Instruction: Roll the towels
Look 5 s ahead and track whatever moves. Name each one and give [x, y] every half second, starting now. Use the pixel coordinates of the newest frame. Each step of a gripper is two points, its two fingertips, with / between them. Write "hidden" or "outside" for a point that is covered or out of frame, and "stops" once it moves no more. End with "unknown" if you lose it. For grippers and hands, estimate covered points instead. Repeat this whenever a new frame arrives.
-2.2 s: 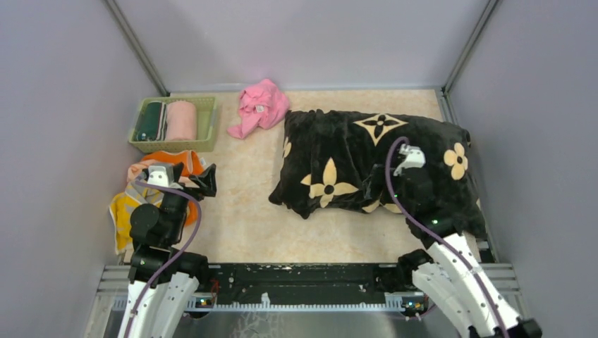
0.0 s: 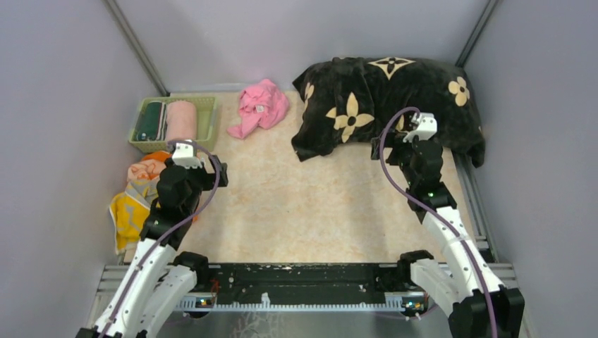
yellow and grey patterned towel: [145, 215] [145, 215] [145, 215] [167, 188] [234, 176] [313, 169] [294, 183] stops
robot's left gripper: [197, 166]/[224, 164] [168, 193]/[191, 178] [175, 199]/[179, 196] [171, 126]/[171, 126] [303, 132]/[303, 132] [318, 118]/[318, 118] [258, 150]/[258, 150] [253, 167]/[253, 167] [250, 168]/[250, 168] [249, 169]/[249, 169] [241, 144]/[241, 144]
robot's right gripper: [372, 139]/[401, 141] [363, 157]/[389, 157] [360, 161]/[387, 160] [360, 162]/[387, 160] [366, 159]/[394, 159] [376, 157]/[407, 158] [356, 168]/[382, 166] [338, 168]/[359, 172] [325, 162]/[339, 168] [328, 169]/[330, 171] [349, 138]/[350, 138]

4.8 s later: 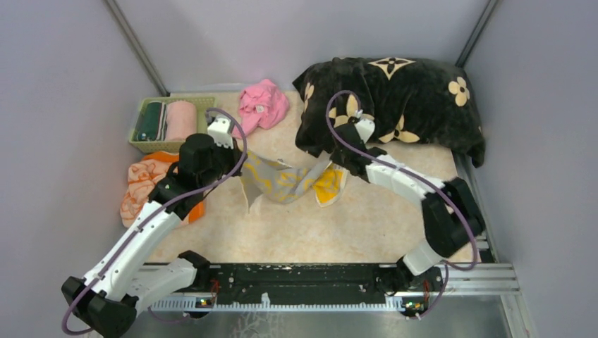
yellow and grey patterned towel: [291, 180] [298, 186] [296, 188] [293, 190] [293, 190] [293, 190] [299, 189] [311, 188] [314, 188] [313, 190] [313, 193]
robot's left gripper: [245, 154]/[245, 154] [241, 164]/[241, 164] [235, 174]/[235, 174] [219, 163]/[230, 163] [228, 189]/[240, 185] [235, 223]/[244, 216] [232, 225]/[240, 218] [246, 224]/[254, 219] [255, 233]/[262, 228] [262, 228]/[262, 228] [243, 222]/[243, 222]
robot's right gripper: [337, 154]/[337, 154] [358, 185]/[363, 187] [340, 185]/[352, 185] [336, 188]/[350, 188] [337, 186]/[352, 188] [337, 189]/[352, 192] [352, 179]/[363, 188] [363, 181]/[376, 190] [362, 184]/[376, 193] [363, 185]/[376, 194] [374, 185]/[388, 195]

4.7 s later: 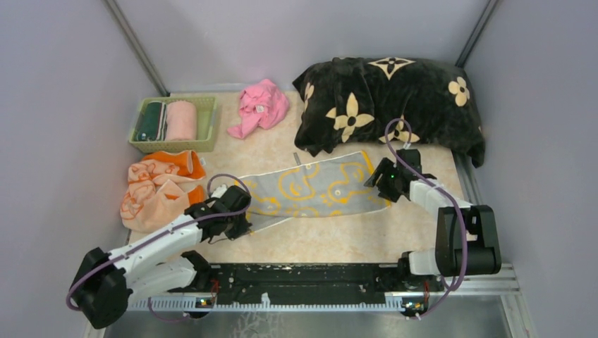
yellow and grey patterned towel: [312, 190] [315, 195] [317, 200] [315, 202] stops
robot's left gripper: [248, 229]/[248, 229] [243, 229]/[243, 229] [243, 222]/[256, 218] [249, 208]/[260, 204] [238, 204]/[251, 199] [232, 169]/[246, 169] [237, 176]/[244, 177] stops
robot's right gripper: [367, 185]/[380, 194] [377, 189]/[392, 199] [372, 192]/[389, 201] [371, 205]/[388, 214] [365, 217]/[383, 227] [363, 178]/[383, 181] [357, 175]/[376, 172] [357, 173]/[375, 169] [361, 168]/[379, 163] [369, 168]/[378, 164] [368, 167]/[374, 164]

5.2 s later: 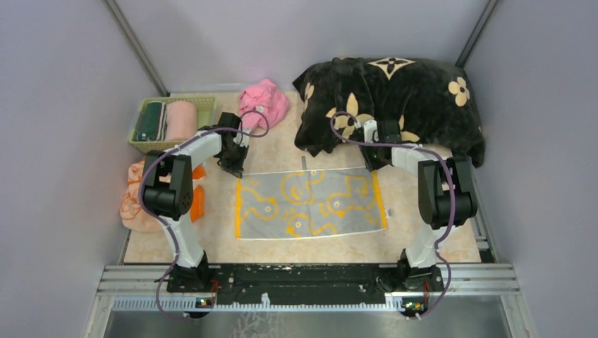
yellow and grey patterned towel: [311, 203] [310, 202] [312, 183] [313, 178] [314, 181] [314, 187] stops
robot's left gripper: [240, 177]/[240, 177] [239, 176]/[239, 176] [239, 153]/[239, 153] [240, 144]/[240, 144] [239, 162]/[239, 162] [239, 180]/[239, 180] [241, 189]/[241, 189] [236, 190]/[242, 190] [238, 180]/[247, 180] [254, 181]/[258, 180] [252, 180]/[256, 179]
robot's right gripper: [367, 167]/[373, 164] [370, 165]/[370, 165] [380, 148]/[380, 148] [386, 140]/[387, 140] [388, 160]/[388, 160] [389, 174]/[390, 173] [388, 183]/[388, 183] [386, 193]/[391, 191] [378, 173]/[394, 169] [373, 171]/[384, 173] [377, 174]/[385, 177]

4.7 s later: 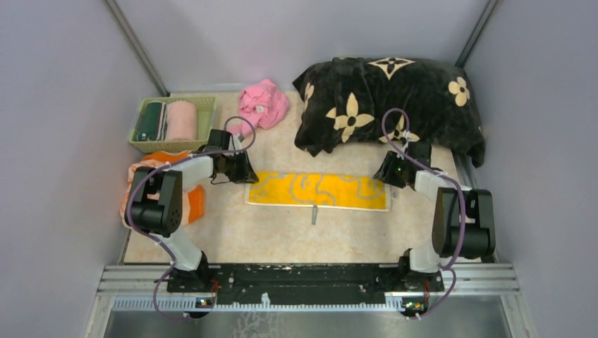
yellow and grey patterned towel: [318, 190] [318, 189] [318, 189] [318, 188] [318, 188] [325, 186] [322, 186] [311, 186] [306, 187] stops
robot's left gripper: [254, 180]/[257, 179] [247, 179]/[255, 176] [234, 168]/[245, 167] [232, 170]/[244, 170] [232, 172]/[244, 172] [240, 177]/[251, 176] [258, 193]/[267, 190] [267, 197]/[269, 197] stops
robot's right gripper: [375, 177]/[384, 180] [378, 174]/[389, 178] [386, 186]/[398, 189] [385, 190]/[397, 193] [385, 187]/[386, 188] [405, 174]/[406, 174] [346, 175]/[347, 175] [305, 182]/[306, 182] [284, 180]/[285, 180] [278, 185]/[278, 185] [273, 185]/[274, 185]

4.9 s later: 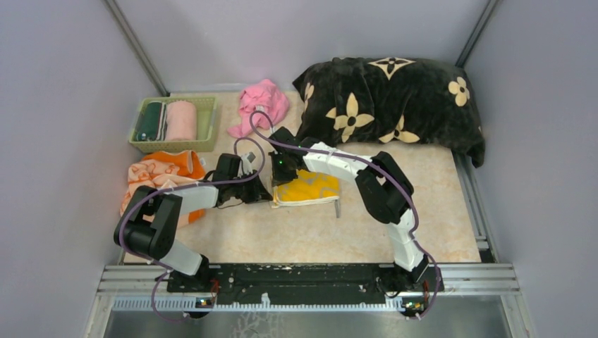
yellow and grey patterned towel: [306, 188] [304, 188] [304, 188] [297, 190] [294, 190] [293, 190] [290, 193] [287, 200] [291, 200] [298, 200] [301, 199]
robot's left gripper: [271, 198]/[272, 198] [261, 197]/[266, 195] [276, 188]/[283, 187] [271, 198]/[274, 197] [264, 186]/[271, 184] [260, 185]/[266, 182] [266, 170]/[275, 168] [249, 175]/[260, 172] [256, 198]/[267, 194] [292, 174]/[302, 174] [282, 173]/[292, 174]
robot's right gripper: [273, 185]/[274, 185] [269, 182]/[281, 180] [310, 174]/[322, 174] [324, 190]/[333, 192] [318, 172]/[325, 174] [311, 173]/[318, 176] [308, 202]/[316, 202] [310, 196]/[322, 193] [311, 209]/[323, 205] [301, 228]/[312, 224] [305, 218]/[315, 213]

